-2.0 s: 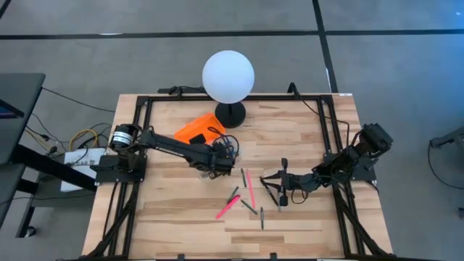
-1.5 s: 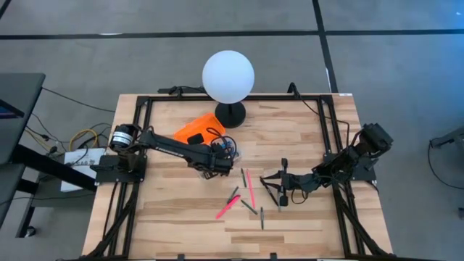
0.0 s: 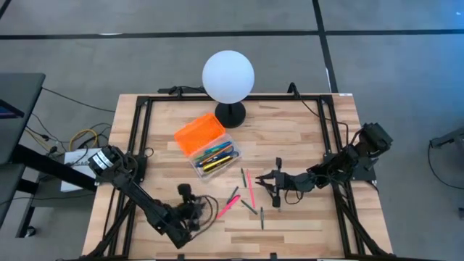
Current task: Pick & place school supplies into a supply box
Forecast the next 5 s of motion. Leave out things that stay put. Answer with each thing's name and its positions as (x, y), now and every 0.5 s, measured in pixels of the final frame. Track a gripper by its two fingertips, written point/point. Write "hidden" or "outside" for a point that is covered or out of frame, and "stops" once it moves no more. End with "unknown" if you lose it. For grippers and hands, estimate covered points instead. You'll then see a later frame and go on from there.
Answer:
black pen: (269, 191) (269, 191) (269, 191) hidden (269, 191) (269, 191) hidden hidden hidden hidden (240, 160)
gray crayon: (279, 202) (279, 202) (279, 202) hidden hidden hidden (291, 199) (298, 198) (307, 195) (316, 193) (323, 192)
robot's left gripper: (205, 196)/(206, 202) (225, 224)/(223, 229) (213, 187)/(213, 193) (196, 183)/(196, 189) (196, 183)/(196, 189) (196, 183)/(196, 189) (196, 183)/(196, 189) (196, 183)/(196, 189) (196, 183)/(196, 189) (196, 183)/(196, 189) (194, 176)/(196, 181)
robot's right gripper: (255, 182)/(255, 179) (254, 180)/(254, 176) (255, 185)/(255, 182) (256, 188)/(257, 185) (267, 187)/(269, 184) (267, 191)/(269, 188) (268, 192)/(270, 190) (268, 189)/(269, 189) (266, 183)/(267, 183) (263, 175)/(263, 174) (236, 159)/(237, 159)

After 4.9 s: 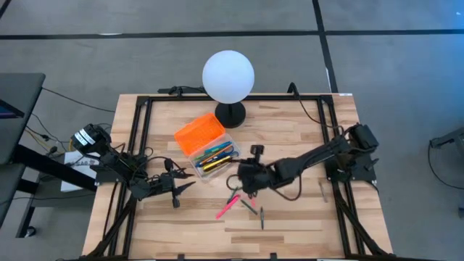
black pen: (244, 161) (225, 155) (220, 154) (217, 154) stops
robot's left gripper: (194, 176)/(196, 181) (195, 176)/(196, 182) (195, 176)/(196, 182) (195, 176)/(196, 182) (195, 176)/(196, 182) (195, 178)/(196, 184) (196, 181)/(196, 186) (198, 185)/(199, 191) stops
robot's right gripper: (242, 161)/(242, 161) (228, 154)/(228, 154) (218, 159)/(217, 158) (217, 156)/(216, 154) (216, 157)/(215, 153) (219, 164)/(218, 159) (242, 167)/(242, 161) (274, 168)/(276, 163) (295, 180)/(298, 177) (307, 185)/(311, 182) (321, 190)/(326, 188)

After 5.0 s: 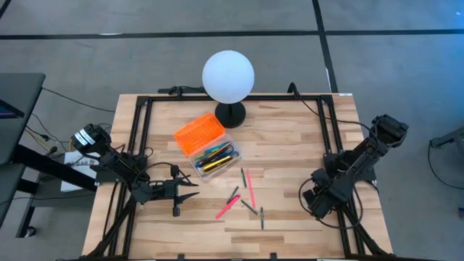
gray crayon: hidden hidden hidden hidden hidden hidden hidden (252, 190) (235, 171) (221, 152) (222, 153)
robot's right gripper: (321, 190)/(326, 188) (325, 190)/(330, 187) (326, 191)/(330, 189) (325, 195)/(329, 192) (323, 199)/(324, 198) (296, 208)/(296, 208) (277, 199)/(277, 199) (257, 193)/(257, 193) (240, 170)/(240, 170) (224, 153)/(224, 152) (224, 153)/(224, 152)

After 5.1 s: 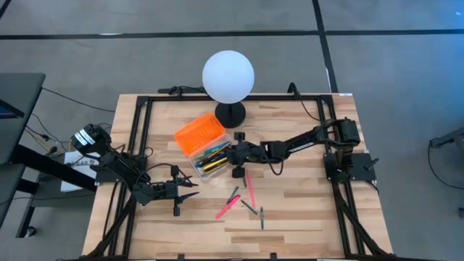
pink highlighter: (228, 207) (228, 207) (228, 207) (228, 207) (228, 207) (227, 206) (226, 205) (224, 205) (220, 206) (219, 207) (217, 208)
dark green crayon: (262, 218) (262, 218) (262, 218) (262, 218) (262, 218) (262, 218) (263, 218) (266, 218) (270, 218) stops
robot's left gripper: (199, 186)/(199, 192) (199, 186)/(199, 192) (200, 190)/(200, 197) (221, 202)/(221, 208) (228, 208)/(229, 213) (227, 205)/(228, 210) (223, 202)/(223, 205) (217, 205)/(217, 207) (211, 208)/(212, 210) stops
robot's right gripper: (224, 153)/(224, 152) (224, 159)/(224, 152) (245, 165)/(246, 159) (267, 174)/(266, 168) (270, 181)/(270, 175) (269, 182)/(268, 176) stops

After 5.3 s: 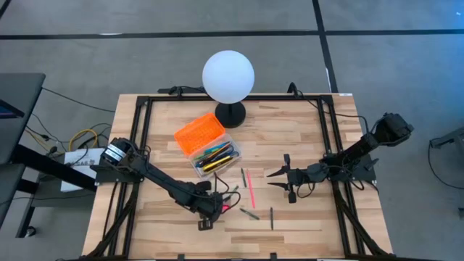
pink highlighter: (216, 208) (216, 209) (216, 210) (215, 197) (214, 181) (212, 152) hidden hidden hidden (213, 153) (213, 153)
robot's left gripper: (208, 209)/(208, 211) (210, 208)/(210, 209) (212, 211)/(212, 212) (213, 206)/(213, 207) (211, 180)/(212, 181) (210, 158)/(210, 159) (214, 151)/(214, 152) (212, 148)/(214, 151) (213, 157)/(215, 163) (202, 177)/(204, 183) (198, 177)/(200, 182)
robot's right gripper: (267, 183)/(267, 177) (267, 183)/(267, 177) (267, 183)/(267, 177) (267, 183)/(267, 178) (267, 183)/(267, 178) (267, 183)/(267, 178) (267, 183)/(267, 178) (267, 183)/(267, 178) (269, 188)/(268, 182) (264, 188)/(264, 183) (246, 188)/(248, 183)

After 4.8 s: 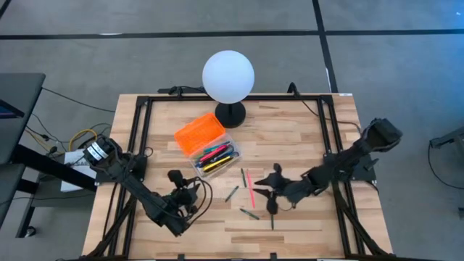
thin pink pencil: (251, 188) (251, 188) (251, 188) (251, 189) (253, 189) (257, 186) (261, 183) (263, 182) (264, 182) (266, 181) (273, 179)
robot's right gripper: (254, 188)/(255, 183) (247, 185)/(250, 181) (250, 185)/(253, 182) (250, 187)/(253, 183) (249, 188)/(252, 185) (258, 185)/(260, 182) (261, 184)/(261, 183) (265, 178)/(266, 177) (266, 180)/(266, 179) (267, 178)/(267, 178) (272, 172)/(272, 172)

